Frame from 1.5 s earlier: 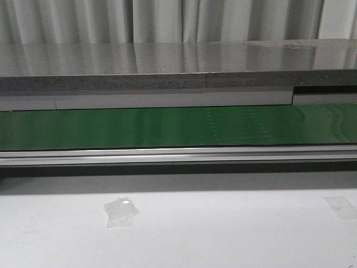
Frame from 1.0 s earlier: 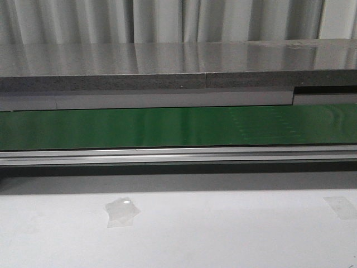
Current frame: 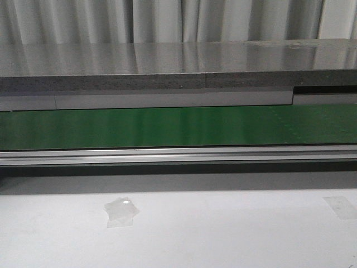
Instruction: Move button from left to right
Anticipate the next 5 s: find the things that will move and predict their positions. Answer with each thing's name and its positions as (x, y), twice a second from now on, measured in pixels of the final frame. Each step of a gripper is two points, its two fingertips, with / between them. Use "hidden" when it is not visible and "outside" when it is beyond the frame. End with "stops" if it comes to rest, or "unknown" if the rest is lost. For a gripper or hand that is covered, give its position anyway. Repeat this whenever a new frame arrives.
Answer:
yellow-capped black push button: hidden hidden hidden (7, 120) (28, 122) (54, 121) (79, 121) (106, 120) (133, 120) (159, 119) (184, 118)

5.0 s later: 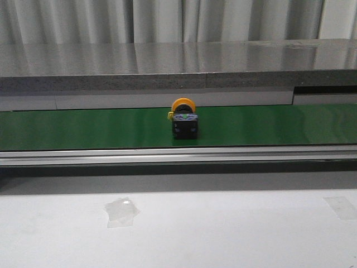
yellow-capped black push button: (184, 118) (210, 118) (236, 117) (264, 117) (287, 117) (301, 109) (322, 69) hidden hidden hidden hidden
robot's right gripper: outside outside (333, 48)/outside (293, 88)/(326, 88) (273, 112)/(304, 109) (279, 132)/(300, 128) (311, 77)/(332, 75) outside outside outside outside

